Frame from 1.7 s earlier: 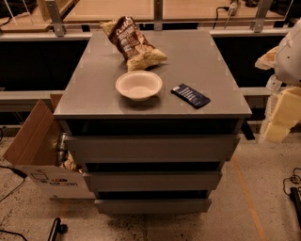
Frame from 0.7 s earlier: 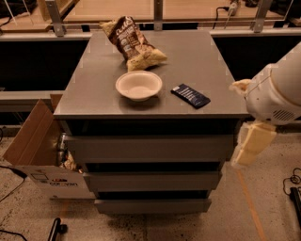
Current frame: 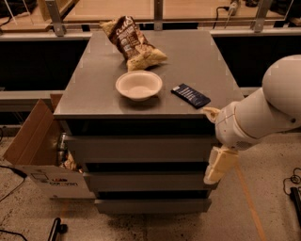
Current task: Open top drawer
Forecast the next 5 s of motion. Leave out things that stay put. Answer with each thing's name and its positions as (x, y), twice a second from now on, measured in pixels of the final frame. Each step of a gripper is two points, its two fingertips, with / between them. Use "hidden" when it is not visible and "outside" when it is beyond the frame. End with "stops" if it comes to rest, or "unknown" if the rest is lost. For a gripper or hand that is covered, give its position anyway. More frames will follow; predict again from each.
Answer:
gray top drawer: (152, 143) (152, 143) (152, 143) (152, 143) (152, 143) (152, 143) (152, 143) (152, 144) (152, 146) (152, 150) (152, 153)
robot gripper with yellow fingers: (202, 110)/(207, 182) (198, 115)/(204, 186) (192, 122)/(202, 190) (187, 129)/(200, 192) (188, 127)/(201, 186) (188, 128)/(201, 179) (188, 130)/(200, 178) (188, 133)/(199, 181) (190, 135)/(201, 187) (191, 138)/(205, 192) (193, 140)/(208, 197)

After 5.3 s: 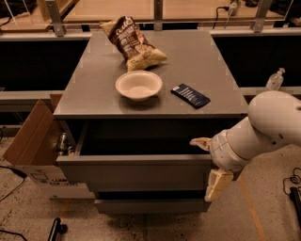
gray top drawer: (152, 153) (152, 153) (152, 153) (152, 153) (153, 156) (153, 158) (153, 158) (153, 158) (153, 158) (153, 158) (153, 162)
robot gripper with yellow fingers: (190, 143)/(207, 200) (185, 144)/(203, 198) (180, 149)/(199, 198) (178, 152)/(197, 199) (182, 160)/(206, 202) (182, 159)/(205, 197) (182, 147)/(196, 177) (183, 147)/(188, 157) (181, 151)/(183, 153) (182, 159)/(184, 162) (183, 168)/(186, 171)

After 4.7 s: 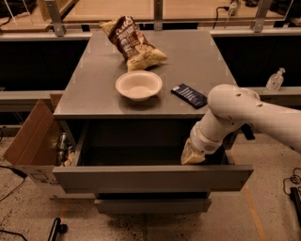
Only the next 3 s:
gray top drawer: (153, 158) (153, 164) (153, 169) (154, 175) (154, 179) stops
robot gripper with yellow fingers: (182, 162)/(184, 165) (184, 171)/(186, 174) (186, 179)/(189, 183) (185, 191)/(187, 195) (186, 197)/(189, 200) (190, 192)/(192, 196) (196, 175)/(198, 179)

